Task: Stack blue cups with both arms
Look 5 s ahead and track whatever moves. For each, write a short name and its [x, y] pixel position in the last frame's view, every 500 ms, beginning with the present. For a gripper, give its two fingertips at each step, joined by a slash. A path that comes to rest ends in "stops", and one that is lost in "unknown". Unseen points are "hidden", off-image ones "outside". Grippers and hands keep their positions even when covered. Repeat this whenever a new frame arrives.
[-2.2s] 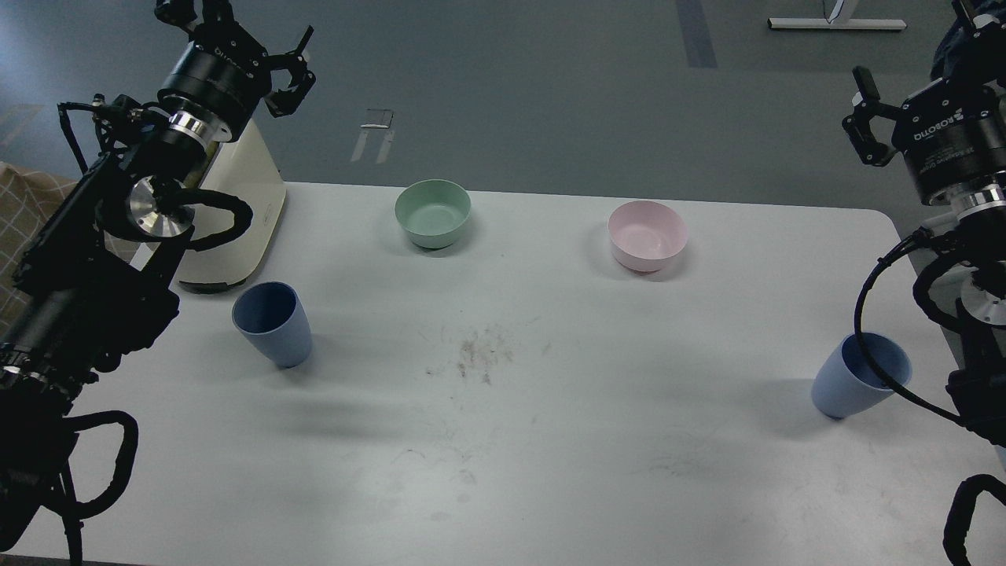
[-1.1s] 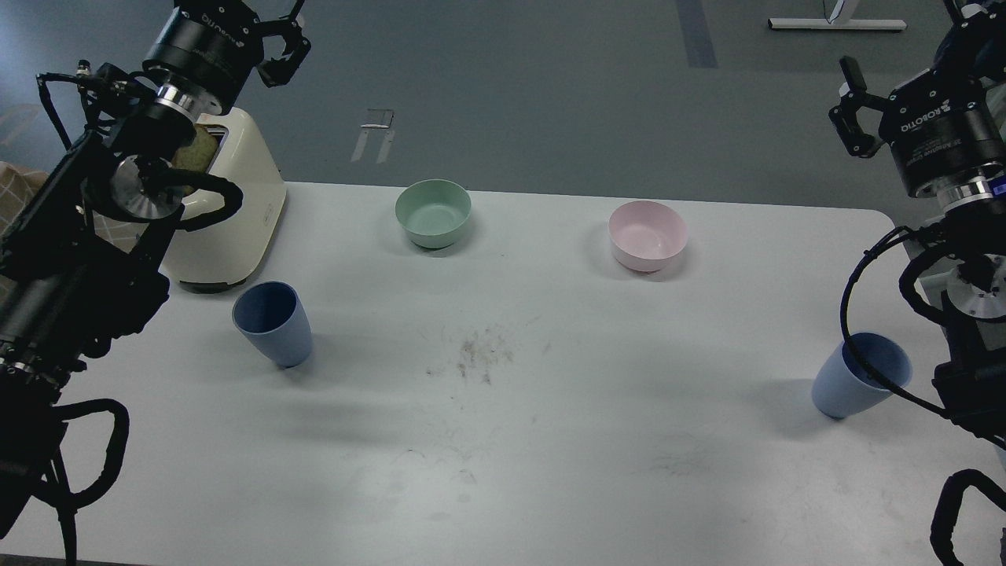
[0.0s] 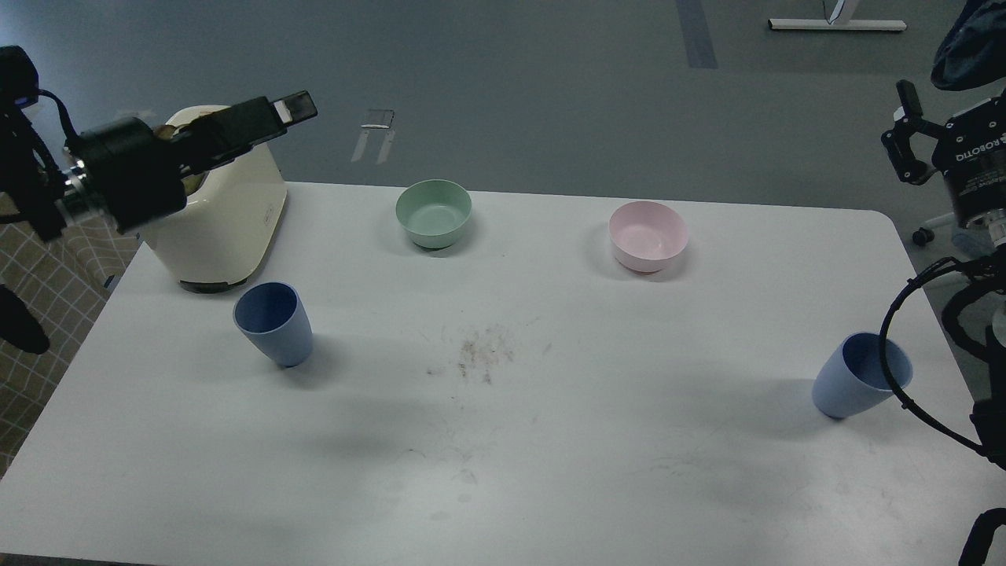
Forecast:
blue cup: [274, 324] [274, 324] [278, 323] [284, 321] [404, 309] [505, 324] [524, 344] stops
robot's left gripper: [312, 103]/[285, 121] [285, 275]/[243, 251] [267, 296]/[251, 289] [259, 302]/[259, 302] [398, 226]/[398, 226] [506, 309]/[506, 309] [515, 318]/[515, 318] [545, 322]/[511, 277] [464, 101]/[429, 127] outside/[297, 5] outside/[235, 2]
robot's right gripper: outside/[912, 75] outside/[961, 87] outside/[974, 109] outside/[971, 116] outside/[975, 115] outside/[989, 128] outside/[989, 141] outside/[992, 139] outside outside [978, 186]/outside

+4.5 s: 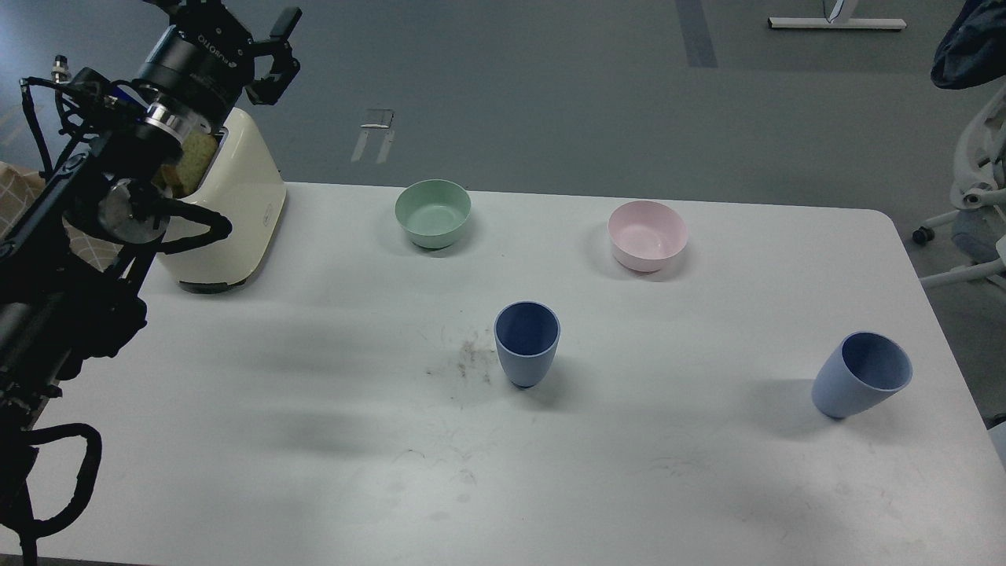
blue cup: [860, 374] [860, 374] [860, 374] [860, 374] [857, 366] [833, 262] [716, 154] [576, 180] [533, 228] [541, 262] [549, 294]
robot's left gripper: outside/[285, 7] outside/[232, 0] outside outside outside outside outside outside outside outside outside
robot's right gripper: outside [968, 206]/outside [890, 334]/[955, 340] [892, 353]/[919, 354] [885, 360]/[885, 360] [878, 287]/[878, 287] [760, 93]/[760, 93] [572, 146]/[572, 146] [555, 203]/[555, 203] [570, 230]/[570, 230] [570, 270]/[570, 270]

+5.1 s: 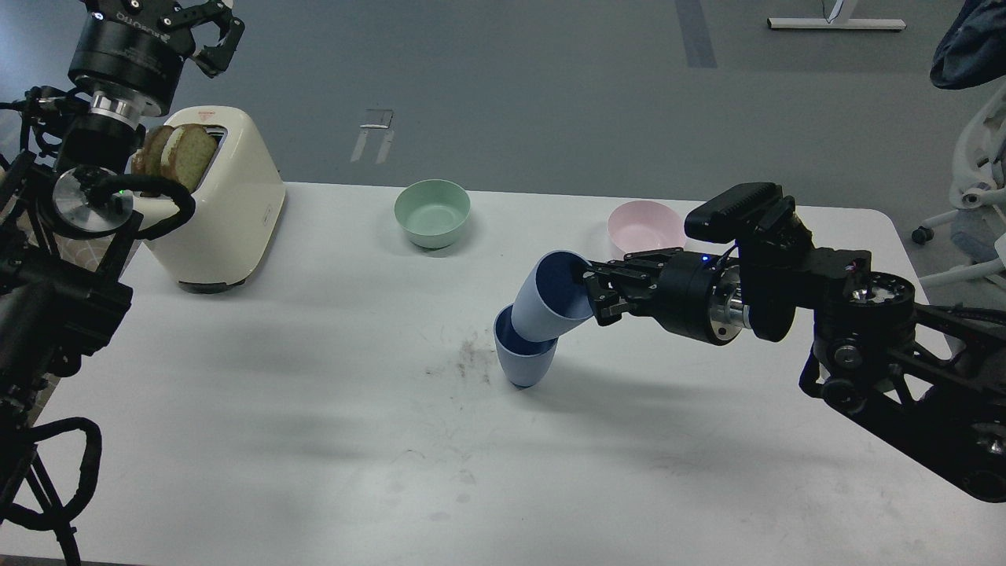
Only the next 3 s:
blue cup: [553, 296] [543, 304] [533, 312] [524, 324] stops
robot's right gripper: [573, 272]/[573, 272] [568, 276]/[568, 276] [560, 282]/[567, 279] [540, 294]/[563, 282] [589, 84]/[649, 87] outside outside

